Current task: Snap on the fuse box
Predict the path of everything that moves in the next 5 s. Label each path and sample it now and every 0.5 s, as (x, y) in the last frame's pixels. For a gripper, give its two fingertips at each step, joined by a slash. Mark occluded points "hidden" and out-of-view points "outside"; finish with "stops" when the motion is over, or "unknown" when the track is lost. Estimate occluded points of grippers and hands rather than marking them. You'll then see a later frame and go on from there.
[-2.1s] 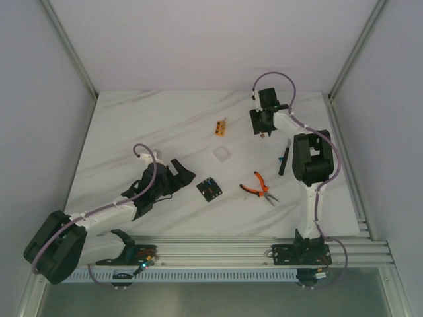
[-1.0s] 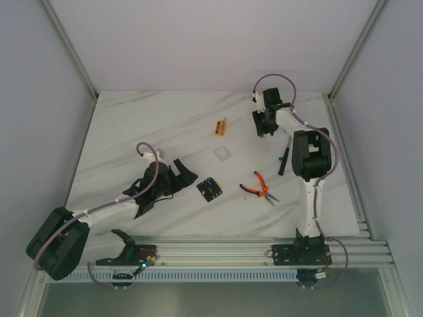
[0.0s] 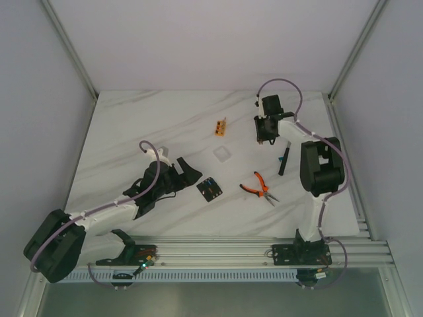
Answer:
small orange blade fuse: (260, 143) hidden hidden hidden hidden (211, 155) (212, 157) (215, 163) (218, 171) (219, 176) (219, 176)
left gripper: (180, 158)/(202, 174) (188, 153)/(212, 164) (196, 149)/(217, 158) (199, 147)/(217, 155) (213, 153)/(219, 156) (212, 155)/(215, 157) (211, 157)/(212, 160) (214, 163)/(215, 166) (217, 171)/(217, 174) (218, 176)/(218, 178) (215, 174)/(217, 179)
right gripper: (258, 142)/(262, 143) (233, 143)/(237, 145) (219, 146)/(222, 149) (215, 149)/(217, 152) (216, 153)/(218, 156) (222, 159)/(229, 168) (226, 162)/(236, 175) (223, 168)/(238, 181) (220, 173)/(235, 182) (219, 175)/(223, 179) (219, 174)/(221, 177)

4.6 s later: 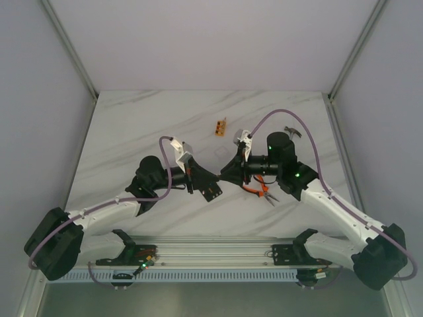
left gripper: (218, 176)/(218, 179) (214, 173)/(217, 179) (205, 170)/(214, 179) (182, 168)/(206, 183) (181, 171)/(203, 187) (183, 172)/(203, 189) stops
right gripper: (219, 175)/(220, 178) (220, 174)/(221, 176) (221, 173)/(222, 176) (223, 175)/(226, 179) (219, 179)/(221, 183) (214, 184)/(217, 187) (210, 188)/(213, 190) stops

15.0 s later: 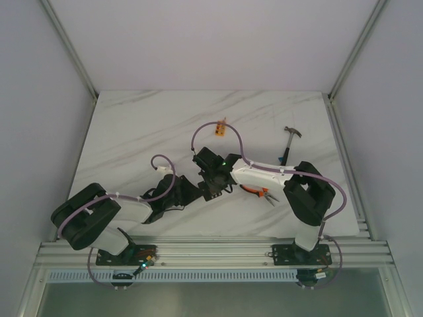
left gripper: (183, 176)/(202, 193) (181, 173)/(201, 190) (179, 171)/(199, 186) (177, 169)/(198, 183) (175, 166)/(196, 180) (175, 166)/(197, 181) (176, 166)/(197, 181) (176, 166)/(198, 181) (177, 166)/(198, 181) (180, 165)/(203, 181) (185, 164)/(208, 180)
right gripper: (211, 190)/(215, 190) (226, 184)/(234, 186) (241, 177)/(253, 182) (256, 171)/(272, 178) (270, 165)/(290, 173) (271, 161)/(289, 167) (272, 157)/(288, 161) (274, 158)/(286, 161) (275, 158)/(283, 160) (273, 158)/(279, 160) (268, 157)/(274, 158)

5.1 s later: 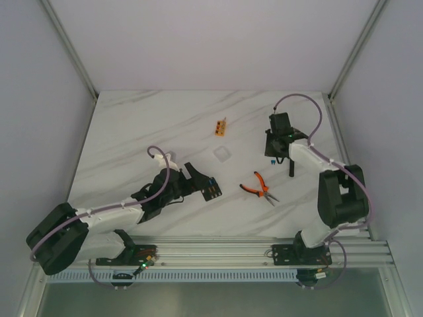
small blue blade fuse: (273, 162) (273, 162) (273, 162) (273, 162) (273, 162) hidden hidden (233, 160) (233, 162) (231, 161) (214, 159)
left gripper: (187, 162)/(210, 179) (188, 159)/(211, 174) (188, 157)/(210, 173) (188, 158)/(210, 173) (189, 158)/(211, 173) (193, 157)/(217, 169) (205, 156)/(227, 166) (217, 156)/(234, 164) (229, 160)/(233, 164) (229, 160)/(232, 163) (212, 159)/(214, 162)
right gripper: (266, 155)/(272, 157) (269, 158)/(281, 161) (268, 159)/(283, 162) (269, 160)/(280, 162) (268, 160)/(274, 160) (253, 153)/(257, 155) (237, 155)/(240, 159) (232, 157)/(235, 161) (232, 158)/(235, 163) (231, 158)/(239, 168) (230, 162)/(242, 176)

